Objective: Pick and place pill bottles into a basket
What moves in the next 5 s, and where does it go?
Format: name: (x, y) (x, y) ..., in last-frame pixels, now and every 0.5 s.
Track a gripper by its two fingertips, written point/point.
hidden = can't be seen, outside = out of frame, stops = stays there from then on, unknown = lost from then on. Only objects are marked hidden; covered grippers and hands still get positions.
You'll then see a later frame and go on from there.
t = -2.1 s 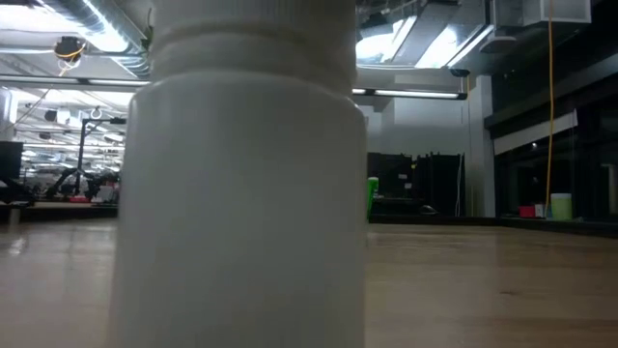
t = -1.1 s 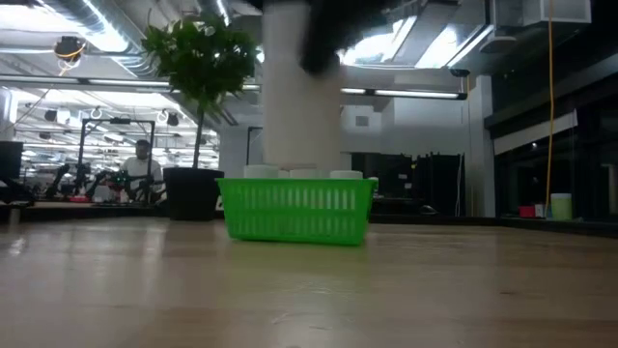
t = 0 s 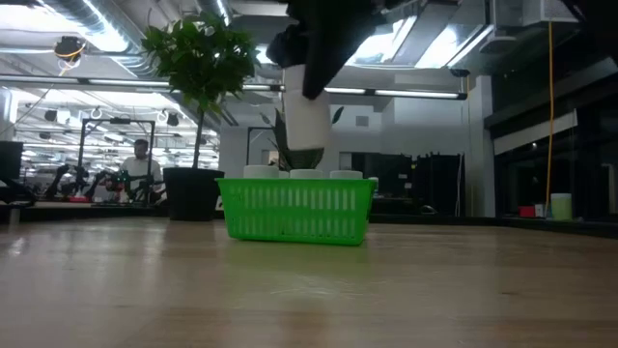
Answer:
white pill bottle: (307, 107) (332, 103) (349, 125) (349, 141) (348, 151) (350, 166) (354, 184) (351, 203) stops
right gripper: (310, 99)/(293, 93) (336, 95)/(320, 90) (356, 118)/(337, 112) (357, 135)/(336, 127) (356, 145)/(334, 136) (356, 161)/(335, 151) (360, 171)/(338, 165) (357, 162)/(336, 166) outside outside outside

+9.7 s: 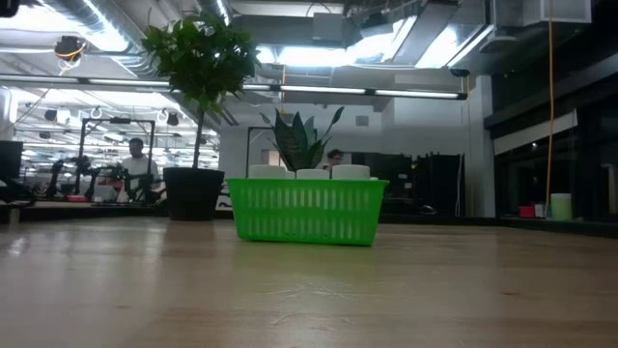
white pill bottle: hidden hidden (120, 2) (239, 10) (293, 50) (316, 91) (313, 109) (306, 121) (309, 126) stops
left gripper: outside outside outside outside outside (332, 86)/(299, 87) (329, 105)/(297, 103) (323, 118)/(291, 116) (325, 123)/(293, 120) stops

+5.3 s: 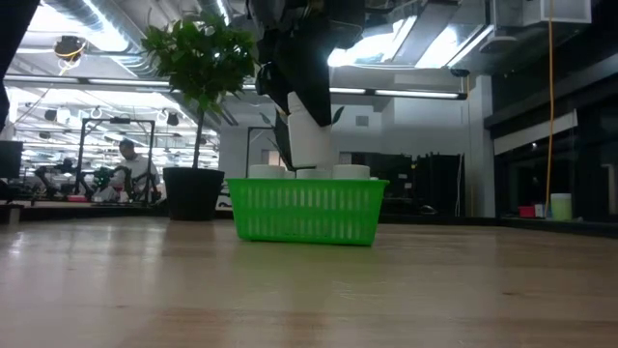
white pill bottle: (310, 130) (304, 147) (309, 158) (313, 175) (314, 187) (315, 203) stops
left gripper: (325, 127)/(294, 124) (321, 144)/(288, 139) (323, 155)/(288, 158) (327, 175)/(291, 170) (331, 168)/(295, 171) (335, 152)/(298, 170) outside outside outside outside (185, 140)/(135, 171)

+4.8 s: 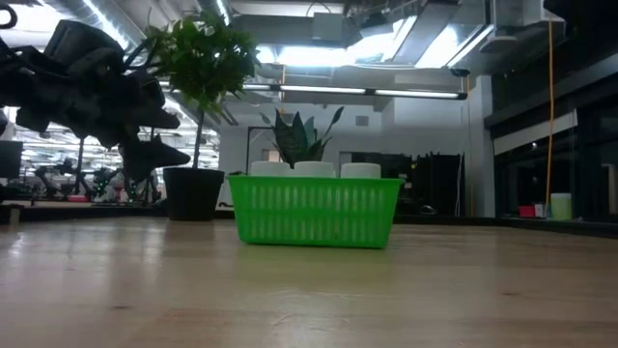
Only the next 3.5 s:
left gripper: (190, 159)/(138, 183) (177, 106)/(132, 149) (167, 51)/(134, 108) stops

